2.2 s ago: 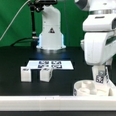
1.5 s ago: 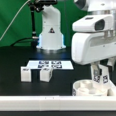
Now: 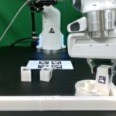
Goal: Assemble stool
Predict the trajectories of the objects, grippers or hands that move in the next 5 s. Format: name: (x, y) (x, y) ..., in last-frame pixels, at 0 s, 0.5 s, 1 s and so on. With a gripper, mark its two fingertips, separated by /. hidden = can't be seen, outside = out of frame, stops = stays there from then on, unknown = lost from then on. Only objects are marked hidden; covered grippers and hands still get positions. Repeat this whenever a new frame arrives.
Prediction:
white stool leg: (103, 79) (105, 80) (107, 80) (107, 80) (106, 80) stops
gripper: (98, 74)/(109, 75) (99, 73)/(108, 75) (103, 73)/(108, 76) (105, 73)/(105, 76) (108, 73)/(104, 76) (108, 71)/(103, 77) (97, 61)/(98, 65) (95, 64)/(98, 68) (75, 66)/(82, 70) (74, 68)/(88, 70) (70, 70)/(93, 70)

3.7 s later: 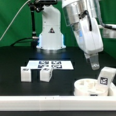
white stool leg: (26, 74) (26, 74) (26, 74) (26, 74) (26, 74) (26, 74) (26, 74) (26, 73) (25, 72) (25, 72) (25, 71)
gripper: (88, 65)/(93, 69) (75, 66)/(84, 70) (71, 69)/(92, 71) (69, 71)/(93, 70) (45, 71)/(67, 71) (37, 72)/(59, 72) (33, 75)/(52, 76) (35, 75)/(53, 76) (32, 74)/(50, 75) (30, 73)/(48, 74) (36, 74)/(53, 74)

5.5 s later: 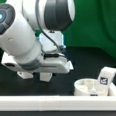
white stool leg: (46, 73) (46, 73) (48, 71) (49, 69) (53, 65) (60, 62) (64, 63) (70, 63) (76, 63) (79, 65) (81, 66)
gripper: (37, 74)/(54, 75) (36, 75)/(53, 76) (41, 76)/(49, 76) (44, 71)/(53, 72) (48, 68)/(57, 68) (54, 66)/(64, 66) (58, 65)/(68, 65) (70, 59)/(82, 59) (68, 62)/(80, 62) (72, 62)/(84, 63) (79, 64)/(91, 65)

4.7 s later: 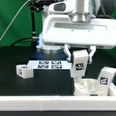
white stool leg: (80, 65) (81, 67) (83, 68) (84, 70) (84, 73) (85, 75) (86, 76) (88, 77) (88, 77) stops
gripper: (73, 62)/(85, 63) (79, 65)/(91, 65) (80, 65)/(92, 66) (79, 68)/(90, 69) (80, 69)/(91, 70) (80, 71)/(91, 73) (81, 72)/(92, 74) (77, 71)/(98, 73) (79, 61)/(101, 63) (78, 62)/(100, 64) (77, 61)/(99, 60)

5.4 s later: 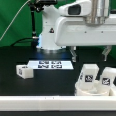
white stool leg: (107, 81) (107, 81) (107, 81) (107, 81) (107, 81) (99, 78) (96, 78) (96, 78) (96, 78) (97, 78) (101, 79)
white stool leg: (88, 77) (88, 77) (88, 77) (88, 77) (88, 77) (85, 80) (84, 80) (82, 80) (81, 80) (82, 80) (84, 80)
round white stool seat: (92, 90) (92, 90) (92, 90) (92, 90) (92, 90) (83, 90) (81, 90) (81, 90) (81, 90) (81, 90) (86, 91)
gripper: (79, 62)/(100, 61) (77, 65)/(95, 63) (79, 67)/(90, 63) (83, 68)/(85, 63) (87, 75)/(87, 68) (85, 73)/(85, 70) (83, 73)/(85, 70) (77, 73)/(85, 71) (75, 72)/(86, 72) (75, 71)/(87, 73) (77, 71)/(90, 74)

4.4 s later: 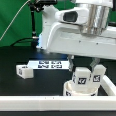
white stool leg: (96, 78) (100, 79) (104, 79) (107, 80) (106, 78) stops
white stool leg: (81, 80) (84, 80) (86, 81) (89, 81) (90, 81) stops
round white stool seat: (81, 90) (85, 90) (89, 91) (93, 91) (93, 90) stops
gripper: (75, 71)/(87, 73) (76, 71)/(89, 74) (84, 71)/(95, 74) (88, 71)/(95, 74) (93, 71)/(96, 75) (92, 67)/(101, 73) (90, 64)/(106, 69) (85, 66)/(110, 68) (83, 67)/(109, 68) (83, 68)/(105, 67) (81, 69)/(99, 66)

